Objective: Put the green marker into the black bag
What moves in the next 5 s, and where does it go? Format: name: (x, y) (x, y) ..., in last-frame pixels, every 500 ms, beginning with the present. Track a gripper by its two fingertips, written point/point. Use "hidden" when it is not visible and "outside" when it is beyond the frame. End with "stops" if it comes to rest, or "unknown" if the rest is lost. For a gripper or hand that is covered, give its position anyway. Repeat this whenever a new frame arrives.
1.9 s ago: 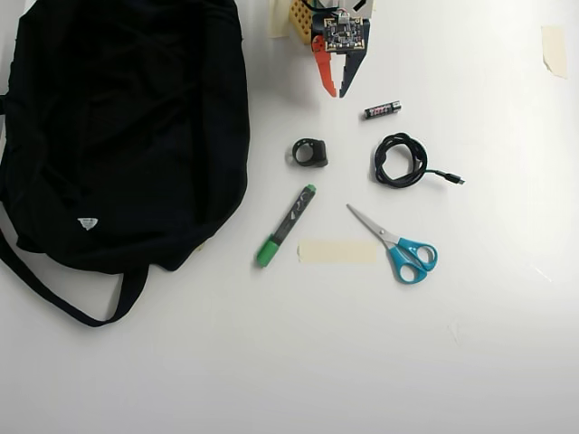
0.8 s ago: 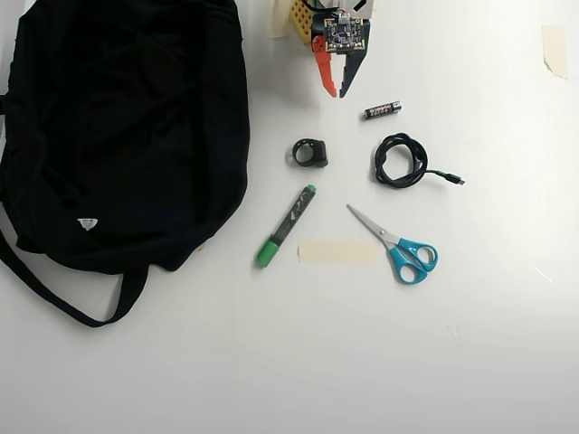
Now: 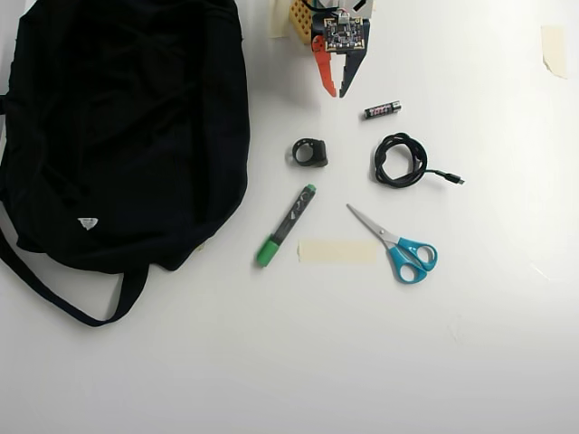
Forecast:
gripper: (339, 99)/(339, 100) (339, 100)/(339, 100) (341, 111)/(341, 111) (352, 119)/(352, 119) (377, 126)/(377, 126) (390, 176)/(390, 176) (357, 238)/(356, 238) (359, 272)/(359, 272) (350, 274)/(350, 274) (342, 265)/(342, 265) (335, 214)/(335, 214)

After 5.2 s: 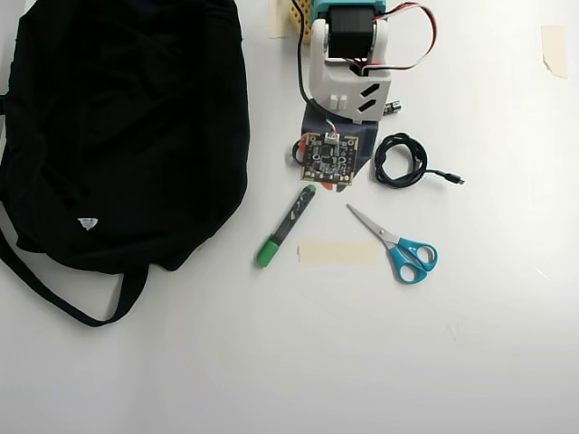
gripper: (335, 203)/(335, 203) (337, 197)/(337, 197) (337, 194)/(336, 194) (335, 193)/(332, 194) (321, 188)/(309, 192) (317, 195)/(298, 202) (310, 206)/(285, 215) (311, 216)/(285, 225) (318, 219)/(291, 229) (317, 230)/(292, 239) (317, 230)/(293, 238)

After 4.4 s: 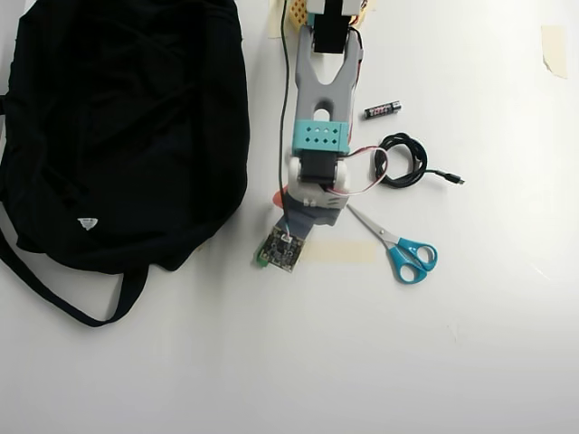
green marker: (286, 226) hidden hidden hidden (289, 228) (291, 229) (295, 229) (305, 227) (326, 229) (334, 197) (342, 164)
gripper: (317, 230)/(291, 240) (317, 230)/(293, 239) (312, 229)/(298, 233) (313, 225)/(304, 228) (317, 216)/(308, 219) (317, 215)/(312, 217) (318, 218)/(312, 220) (325, 217)/(319, 220) (346, 226)/(339, 229) (346, 191)/(340, 195) (348, 153)/(342, 157)

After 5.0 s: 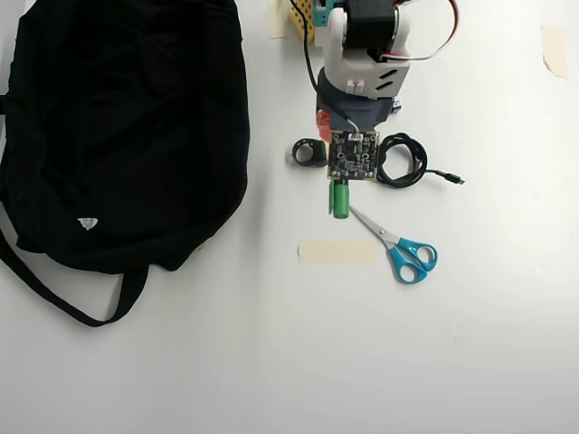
green marker: (342, 164) (299, 147) (255, 131) (212, 114) (171, 102) (131, 89) (123, 87) stops
gripper: (348, 153)/(342, 157) (350, 121)/(344, 125) (340, 125)/(334, 129) (233, 120)/(226, 119) (115, 72)/(109, 67) (123, 90)/(99, 74) (299, 174)/(299, 174) (325, 146)/(325, 146) (323, 117)/(323, 117) (328, 105)/(328, 105) (327, 111)/(327, 111)

